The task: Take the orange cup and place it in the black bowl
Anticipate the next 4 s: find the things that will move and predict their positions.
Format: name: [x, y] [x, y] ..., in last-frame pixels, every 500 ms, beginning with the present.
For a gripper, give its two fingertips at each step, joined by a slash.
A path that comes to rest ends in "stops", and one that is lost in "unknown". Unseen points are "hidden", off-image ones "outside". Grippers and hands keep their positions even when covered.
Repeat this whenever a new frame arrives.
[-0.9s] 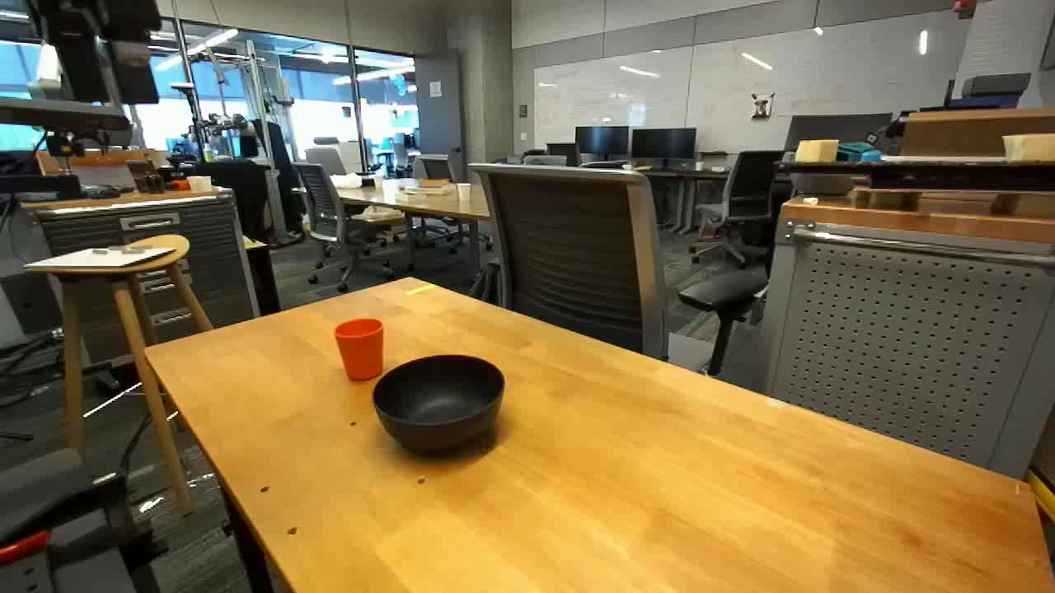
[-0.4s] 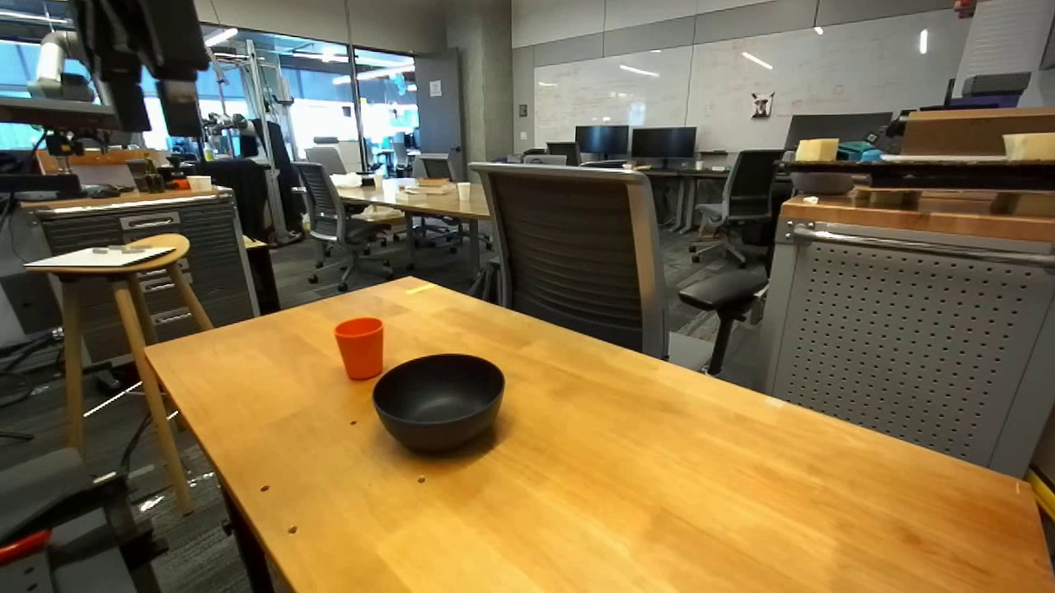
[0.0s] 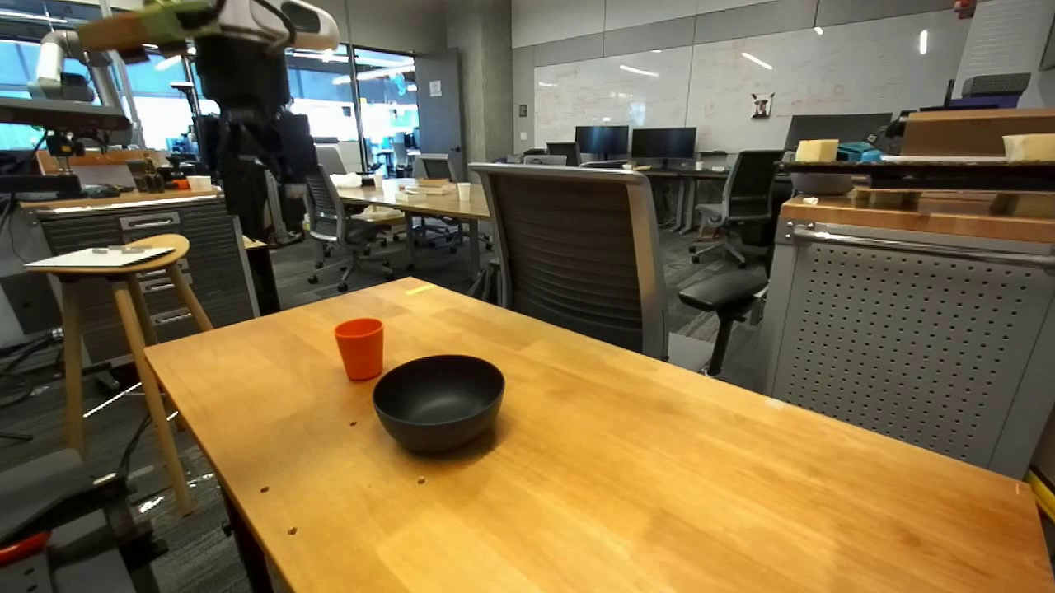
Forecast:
orange cup: [359, 348] [359, 348] [359, 348] [359, 348] [359, 349] [355, 337] [391, 292] [398, 329] [407, 362]
gripper: [291, 218]/[240, 214] [347, 273]/[297, 267] [398, 311]/[352, 307] [404, 334]/[360, 327] [387, 352]/[367, 347] [372, 341]/[369, 340] [405, 291]/[402, 291] [411, 325]/[408, 324] [413, 364]/[411, 363]

